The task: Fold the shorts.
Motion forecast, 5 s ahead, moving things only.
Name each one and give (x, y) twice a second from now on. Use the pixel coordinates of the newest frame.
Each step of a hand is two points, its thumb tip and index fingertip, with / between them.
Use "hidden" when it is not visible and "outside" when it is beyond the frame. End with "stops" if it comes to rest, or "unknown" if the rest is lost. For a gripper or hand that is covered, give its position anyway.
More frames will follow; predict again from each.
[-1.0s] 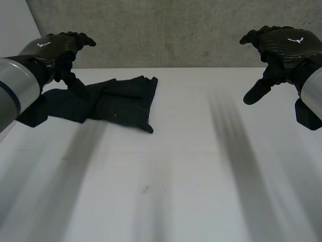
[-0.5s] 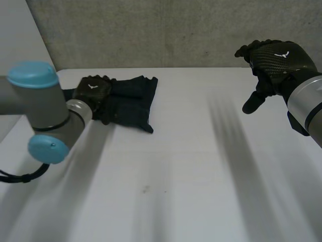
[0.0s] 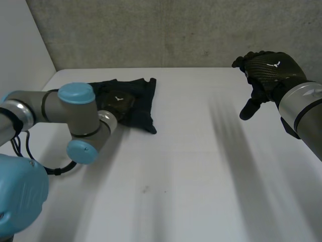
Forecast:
dark shorts: (110, 104) (153, 153) (158, 147) (152, 129) (151, 131) (152, 146) (152, 149) (150, 149) (148, 121) (146, 85) (143, 50)
left robot hand: (126, 122)/(137, 96) (182, 169)/(187, 125) (175, 151)/(179, 114) (153, 115)/(156, 93) (128, 122)/(130, 94) (102, 156)/(102, 108) (131, 131)/(141, 90) (138, 126)/(146, 109) (121, 97)/(126, 85) (99, 61)/(104, 48) (78, 24)/(82, 10)
right robot hand: (242, 117)/(233, 66) (251, 118)/(243, 68) (245, 116)/(238, 79) (235, 114)/(228, 92) (221, 127)/(213, 108) (204, 150)/(195, 127) (193, 148)/(183, 129) (193, 144)/(184, 127) (195, 113)/(186, 96) (197, 76)/(188, 58) (199, 38)/(190, 20)

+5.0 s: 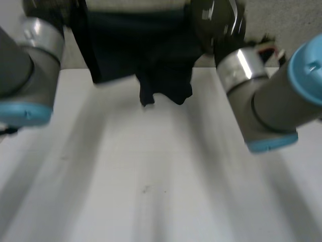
dark shorts: (143, 50) (162, 137) (162, 149) (164, 153) (164, 153) (166, 154) (167, 154) (168, 155) (167, 161) (165, 167) (167, 171)
left robot hand: (78, 24)/(82, 10) (96, 162)/(102, 149) (90, 173)/(98, 134) (95, 196)/(104, 147) (98, 211)/(103, 171) (102, 207)/(108, 173) (105, 203)/(112, 174) (107, 199)/(114, 173) (99, 192)/(107, 158) (91, 186)/(100, 144) (98, 228)/(109, 179)
right robot hand: (199, 38)/(190, 20) (198, 153)/(190, 140) (228, 185)/(210, 142) (244, 181)/(227, 135) (235, 200)/(217, 166) (238, 187)/(223, 159) (240, 174)/(230, 152) (241, 163)/(234, 147) (238, 166)/(230, 149) (235, 168)/(226, 150) (235, 161)/(227, 146)

